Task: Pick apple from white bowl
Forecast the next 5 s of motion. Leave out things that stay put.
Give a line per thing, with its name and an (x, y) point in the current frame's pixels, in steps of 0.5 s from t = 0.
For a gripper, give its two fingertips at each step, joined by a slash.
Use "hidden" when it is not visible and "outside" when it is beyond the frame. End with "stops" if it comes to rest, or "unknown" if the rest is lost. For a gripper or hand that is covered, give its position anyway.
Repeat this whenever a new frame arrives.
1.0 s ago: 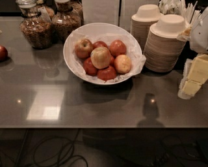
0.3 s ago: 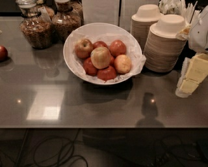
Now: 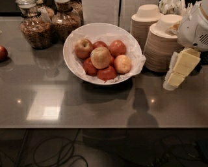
robot gripper with yellow fingers: (168, 87)/(167, 32) (157, 81)/(157, 28) (156, 81)/(156, 28) (139, 77)/(143, 30) (122, 74)/(127, 29) (111, 74)/(116, 30) (106, 76)/(110, 33) (102, 76)/(107, 36) (99, 76)/(104, 39) (98, 73)/(102, 44) (97, 68)/(99, 47)

